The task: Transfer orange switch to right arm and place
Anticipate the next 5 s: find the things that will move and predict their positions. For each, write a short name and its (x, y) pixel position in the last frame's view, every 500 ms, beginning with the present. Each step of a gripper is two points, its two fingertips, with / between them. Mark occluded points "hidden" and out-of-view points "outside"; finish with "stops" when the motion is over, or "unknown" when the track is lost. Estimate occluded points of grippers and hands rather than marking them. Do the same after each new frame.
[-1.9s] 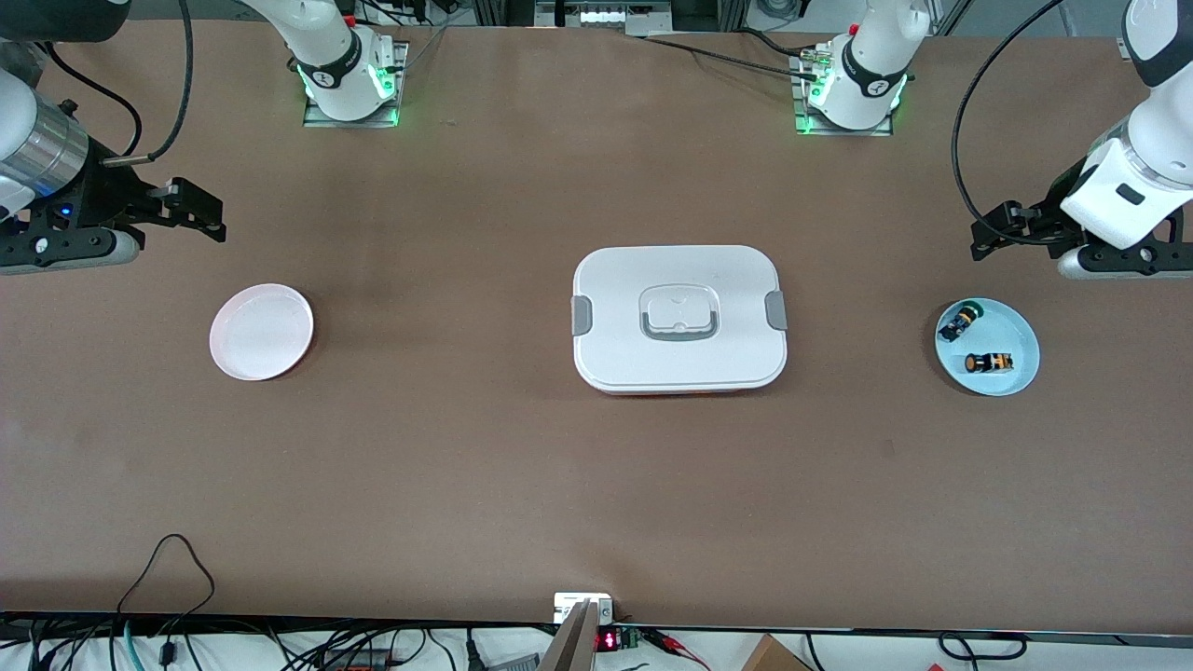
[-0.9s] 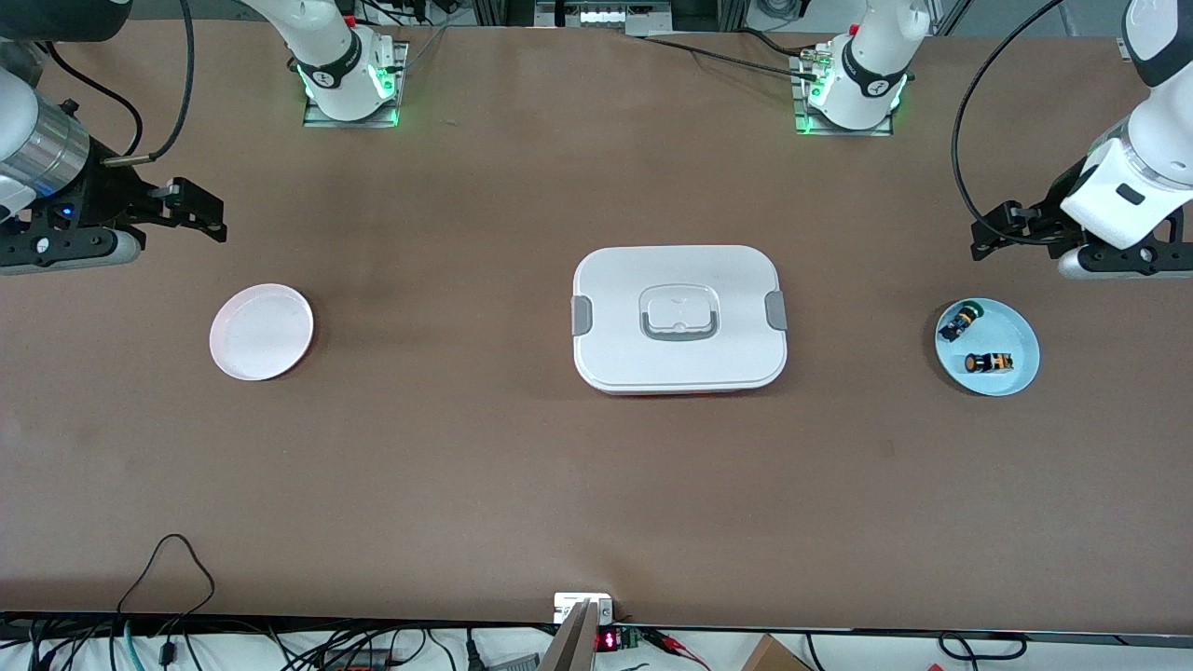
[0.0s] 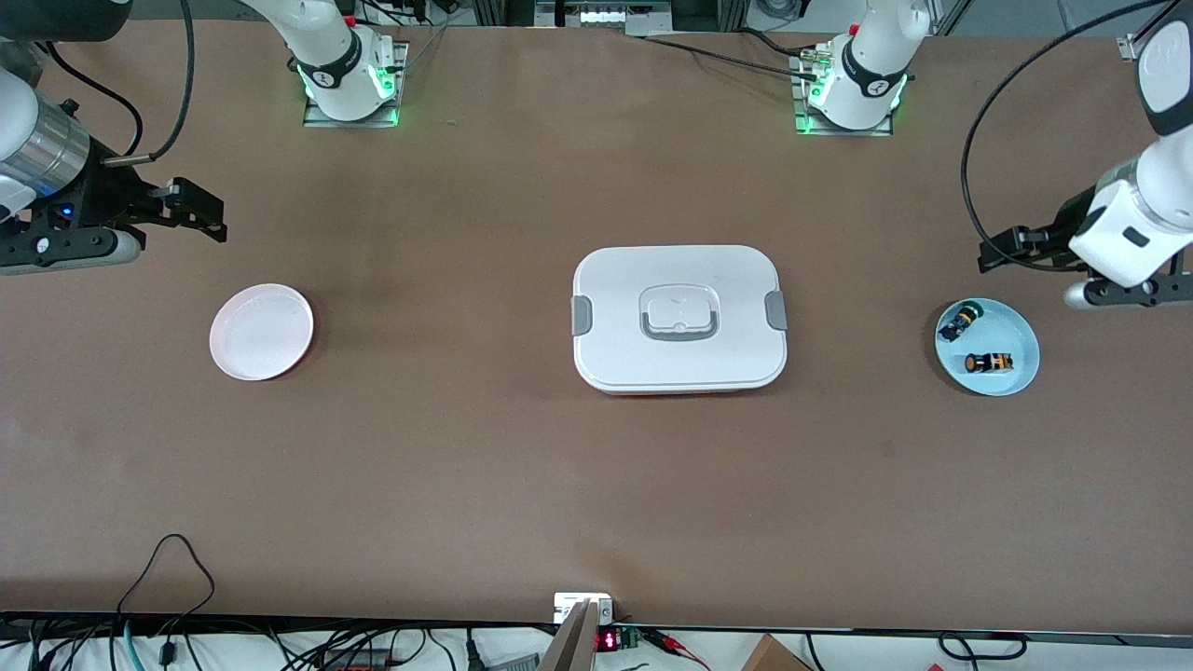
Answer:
orange and black switch: (988, 362) (988, 362) (988, 362) (988, 362) (988, 362) (988, 362) (988, 362) (988, 362) (986, 348) (949, 333) (869, 298)
robot's left gripper: (982, 265)/(1050, 261) (991, 301)/(1055, 296) (986, 357)/(1043, 355) (979, 369)/(1030, 368) (970, 366)/(1019, 366) (971, 363)/(1019, 362) (964, 365)/(1009, 364) (966, 366)/(1001, 366) (971, 348)/(1007, 350) (933, 329)/(964, 337) (853, 288)/(871, 306)

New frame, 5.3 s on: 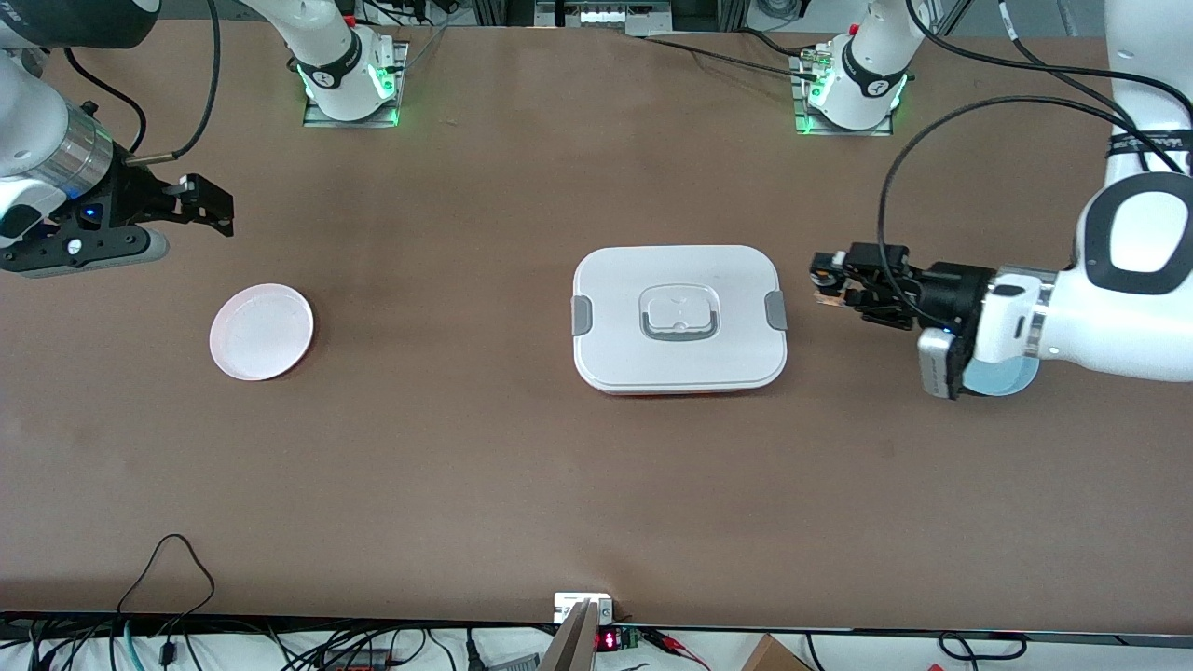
orange and black switch: (828, 280) (711, 281) (637, 285) (604, 274) stops
robot's left gripper: (811, 261)/(822, 291) (699, 254)/(706, 302) (603, 258)/(613, 315) (589, 248)/(598, 305) stops
robot's right gripper: (147, 240)/(224, 230) (253, 240)/(308, 214) (383, 251)/(401, 231) (452, 265)/(440, 260) (542, 279)/(529, 282) (596, 281)/(587, 289) (609, 285)/(600, 293) (614, 290)/(607, 297) (617, 297)/(611, 303) stops

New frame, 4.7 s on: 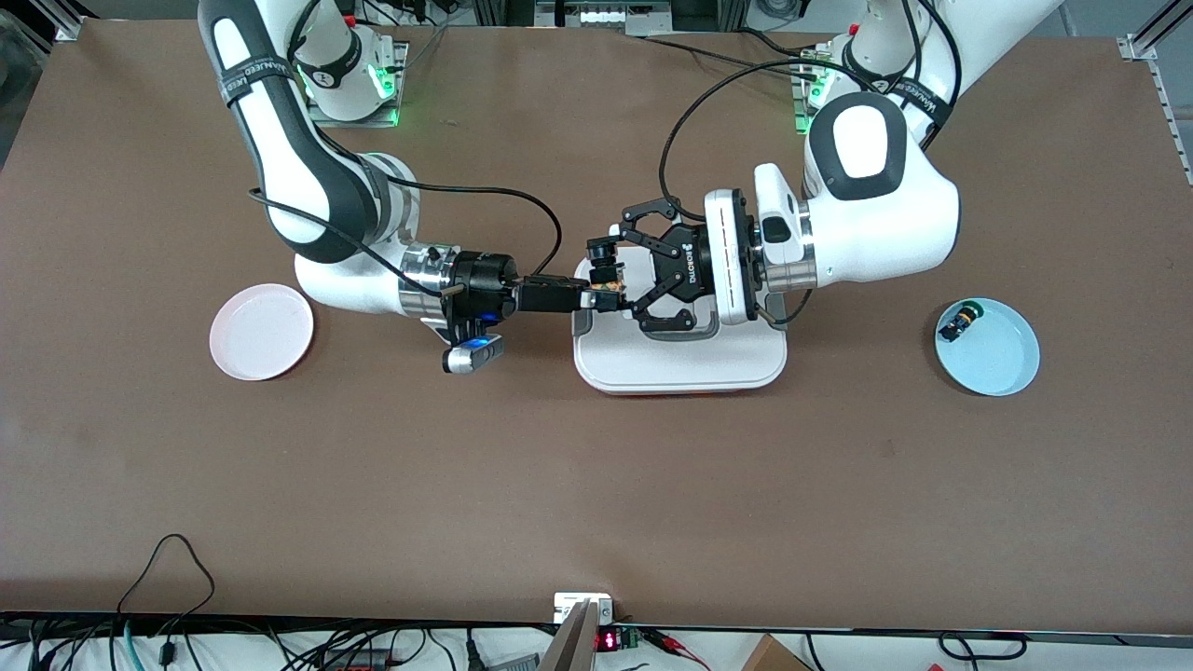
orange and black switch: (604, 274) (604, 274) (604, 272) (602, 272) (597, 272) (554, 277) (475, 276) (402, 282) (332, 289) (260, 331) (252, 346)
robot's left gripper: (589, 248)/(598, 305) (588, 247)/(597, 305) (588, 246)/(596, 304) (589, 237)/(599, 308) (612, 232)/(621, 311) (691, 190)/(691, 269) (726, 186)/(750, 252) (785, 220)/(833, 269) (897, 250)/(972, 275) (971, 234)/(1046, 235) (973, 268)/(1050, 269)
robot's right gripper: (622, 297)/(618, 301) (623, 294)/(619, 298) (626, 292)/(623, 294) (625, 292)/(623, 293) (622, 293)/(619, 294) (581, 298)/(578, 298) (498, 297)/(494, 294) (424, 294)/(429, 287) (345, 309)/(358, 301) (252, 346)/(271, 340) (240, 362)/(259, 357)

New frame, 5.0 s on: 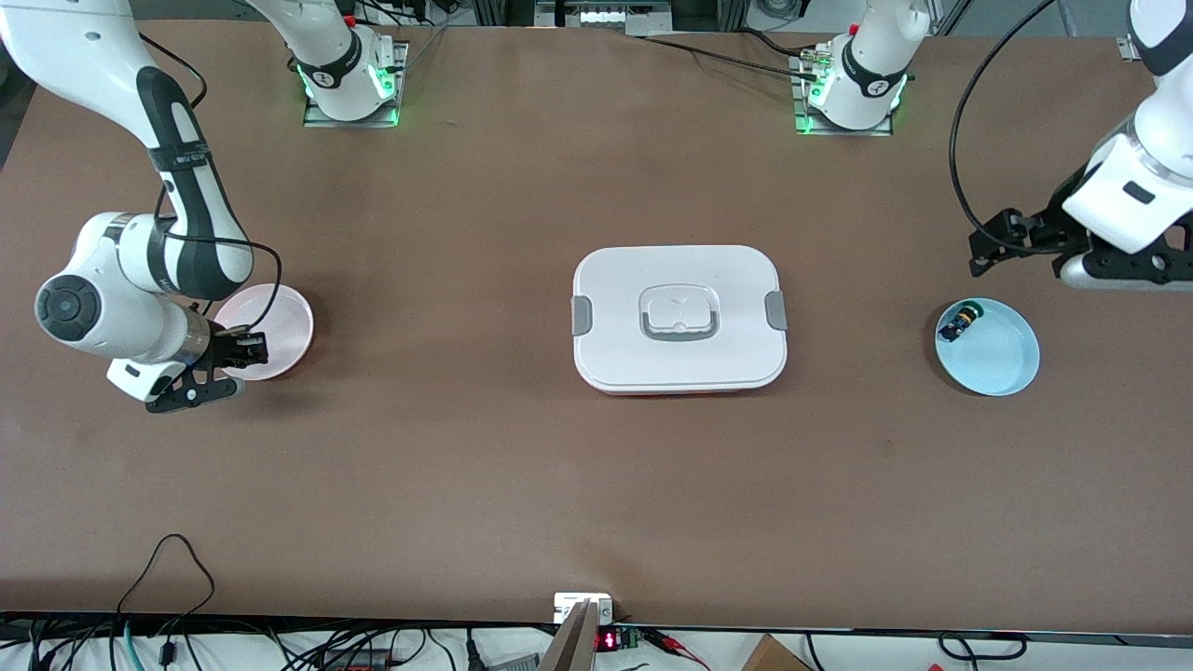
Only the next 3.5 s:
robot's left gripper: (975, 272)/(1052, 273) (991, 289)/(1070, 290) stops
robot's right gripper: (241, 361)/(259, 357) (259, 347)/(276, 343) (240, 355)/(277, 347) (180, 338)/(236, 325) (147, 286)/(212, 271) (99, 215)/(173, 200) (111, 212)/(187, 197) (111, 213)/(187, 198)

